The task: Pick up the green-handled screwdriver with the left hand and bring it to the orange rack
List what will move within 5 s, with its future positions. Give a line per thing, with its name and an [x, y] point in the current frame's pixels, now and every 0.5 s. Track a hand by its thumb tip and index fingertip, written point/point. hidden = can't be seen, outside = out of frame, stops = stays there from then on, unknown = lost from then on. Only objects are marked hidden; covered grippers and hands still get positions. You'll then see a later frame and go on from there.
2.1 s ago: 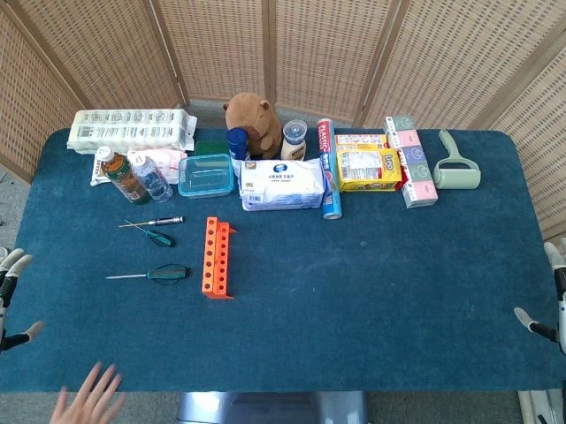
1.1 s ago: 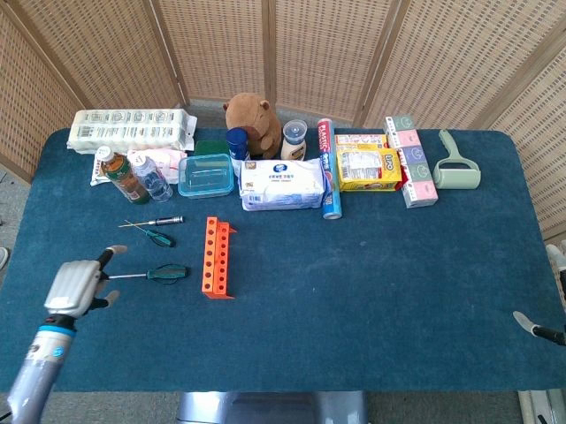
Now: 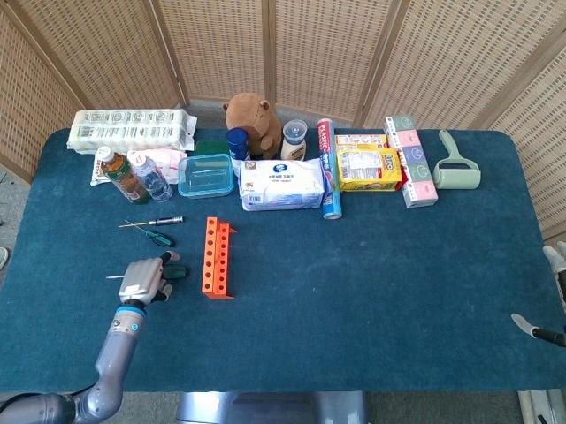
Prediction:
large green-handled screwdriver: [152, 275] [152, 275] [150, 274] [147, 274] [137, 274] [130, 277] [146, 283] [155, 290] [161, 297] [171, 294] [176, 288]
left robot hand: [170, 286]/[179, 257] [172, 286]/[180, 263] [172, 288]/[180, 272] [167, 288]/[175, 272] [151, 285]/[161, 269] [139, 284]/[148, 268] [145, 293]/[156, 275] [145, 303]/[158, 285] [145, 311]/[158, 294] [154, 306]/[166, 290] [160, 298]/[171, 282]
right robot hand: [512, 314]/[544, 247] [512, 314]/[544, 247] [512, 314]/[544, 246] [510, 315]/[541, 247] [505, 317]/[534, 249] [501, 319]/[527, 251] [498, 319]/[524, 251] stops

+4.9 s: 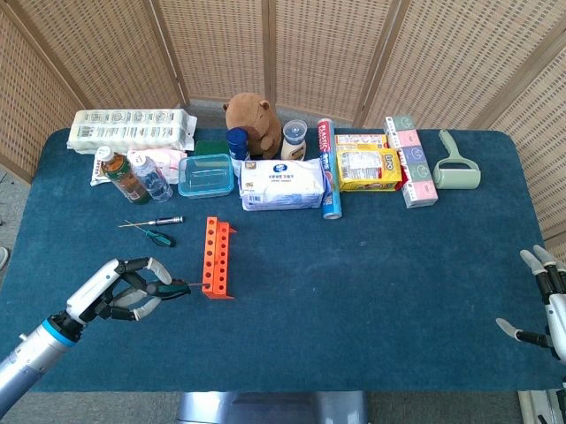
left robot hand: [159, 299]/[170, 282] [165, 298]/[175, 281] [166, 296]/[177, 280] [164, 296]/[175, 279] [161, 297]/[172, 280] [159, 299]/[170, 283] [161, 297]/[171, 280] [158, 298]/[169, 281] [158, 298]/[169, 280] [164, 298]/[175, 281] [170, 294]/[181, 276]

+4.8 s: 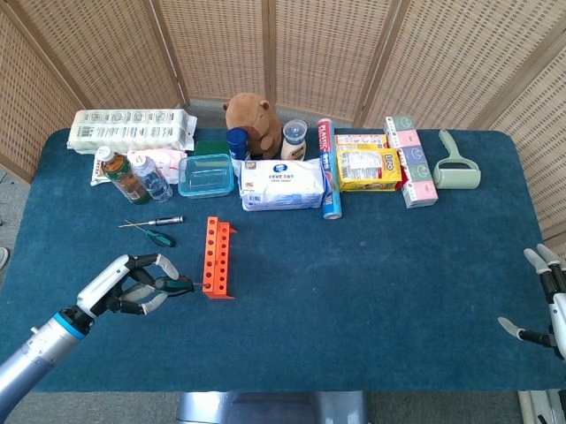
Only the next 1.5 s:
large green-handled screwdriver: [180, 285] [190, 284] [195, 281] [204, 279]
left robot hand: [166, 295]/[177, 277] [177, 291]/[188, 274] [181, 286]/[193, 269] [192, 283]/[206, 264]

